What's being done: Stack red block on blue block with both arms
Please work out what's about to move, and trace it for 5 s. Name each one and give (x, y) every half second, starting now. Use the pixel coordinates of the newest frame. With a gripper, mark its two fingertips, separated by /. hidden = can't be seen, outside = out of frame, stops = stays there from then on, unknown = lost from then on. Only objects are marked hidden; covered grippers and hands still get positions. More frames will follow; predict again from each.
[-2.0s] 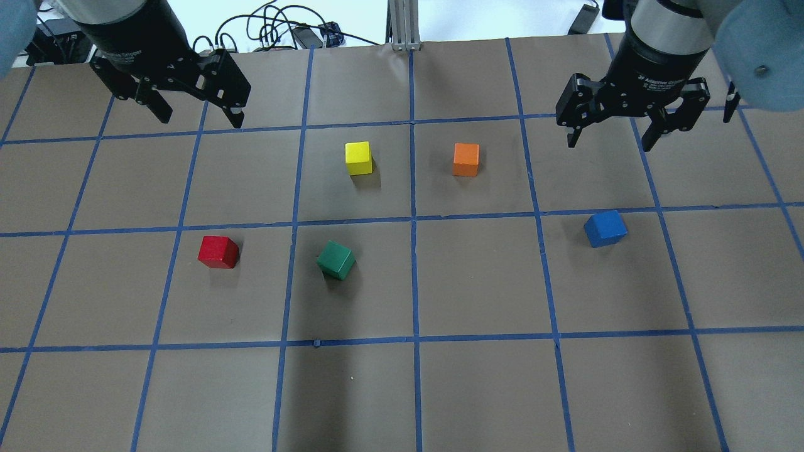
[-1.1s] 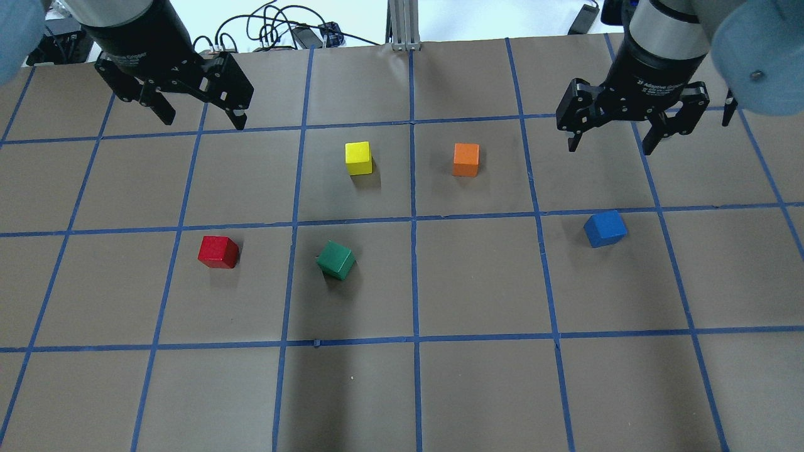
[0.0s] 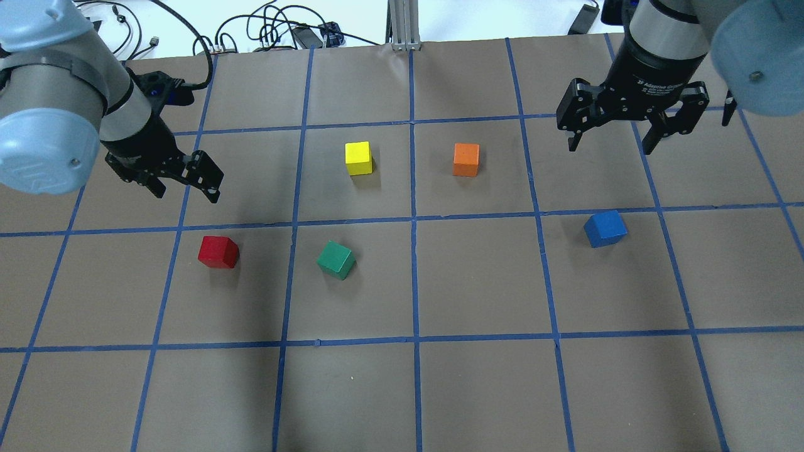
red block: (219, 252) (219, 252) (219, 251) (227, 232) (247, 211) (328, 183) (387, 185) (405, 197) (411, 206) stops
robot's left gripper: (164, 194)/(214, 199) (176, 225)/(220, 229) (195, 247)/(235, 252) (204, 239)/(232, 243) (237, 200)/(262, 203) (320, 178)/(347, 179) (374, 180)/(400, 179) (394, 191)/(419, 192) (393, 198)/(423, 199) (369, 177)/(414, 175) (291, 154)/(341, 158)
robot's right gripper: (573, 146)/(641, 150) (573, 143)/(640, 146) (573, 143)/(640, 146) (572, 147)/(640, 151) (572, 149)/(639, 153) (575, 149)/(643, 152) (578, 150)/(646, 152) (577, 149)/(644, 152) (570, 154)/(635, 157) (556, 154)/(616, 156) (515, 143)/(569, 148)

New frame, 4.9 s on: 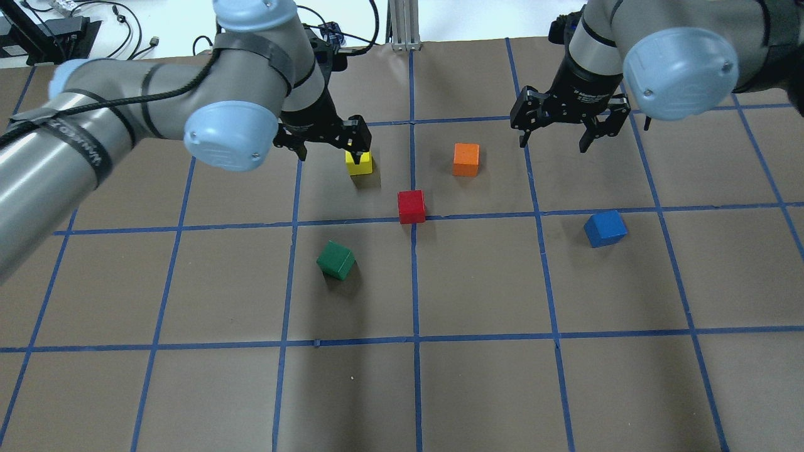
red block: (412, 207) (412, 207) (412, 207) (412, 207) (412, 207) (412, 207) (412, 207) (413, 206) (441, 185) (471, 162) (544, 160)
robot's left gripper: (307, 157)/(356, 159) (222, 153)/(277, 157) (195, 136)/(254, 140) (191, 129)/(251, 132) (189, 134)/(250, 138) (186, 134)/(248, 137) (183, 136)/(246, 140) (185, 142)/(247, 146) (184, 138)/(247, 142) stops
robot's right gripper: (525, 144)/(580, 149) (463, 146)/(514, 149) (418, 162)/(466, 163) (398, 182)/(444, 182) (398, 193)/(442, 193) (393, 197)/(436, 198) (393, 202)/(434, 202) (400, 205)/(427, 205) (405, 191)/(431, 192) (459, 160)/(487, 162) (528, 157)/(558, 158)

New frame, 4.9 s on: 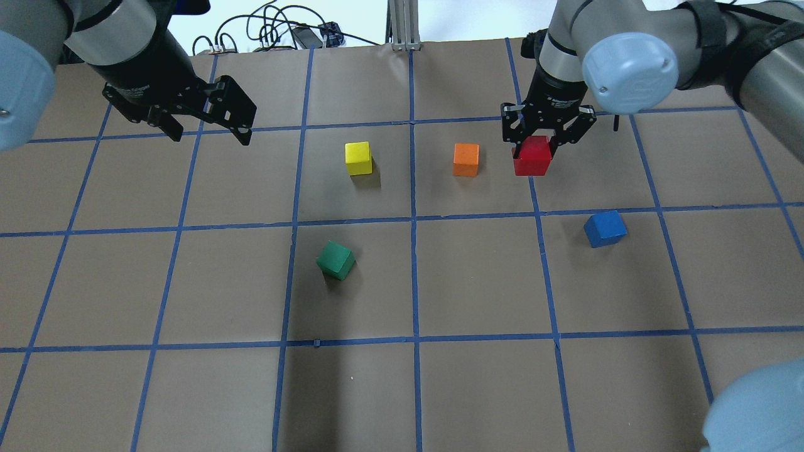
red block: (533, 156) (594, 180) (614, 193) (618, 202) (616, 211) (616, 214) stops
robot's right gripper: (516, 155)/(546, 156) (581, 177)/(610, 175) (600, 192)/(626, 186) (606, 202)/(631, 196) (603, 211)/(629, 206) (603, 212)/(629, 207) (607, 217)/(633, 212) (607, 222)/(633, 217) (605, 221)/(630, 216) (603, 221)/(632, 215) (599, 218)/(642, 210)

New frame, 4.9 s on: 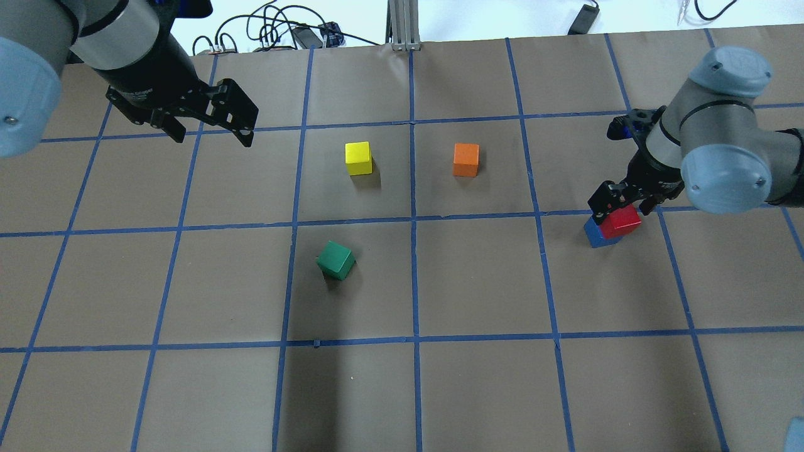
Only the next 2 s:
robot's right gripper: (598, 219)/(641, 211) (606, 199)/(651, 190) (622, 156)/(673, 151) (586, 128)/(648, 127) (559, 130)/(626, 133)

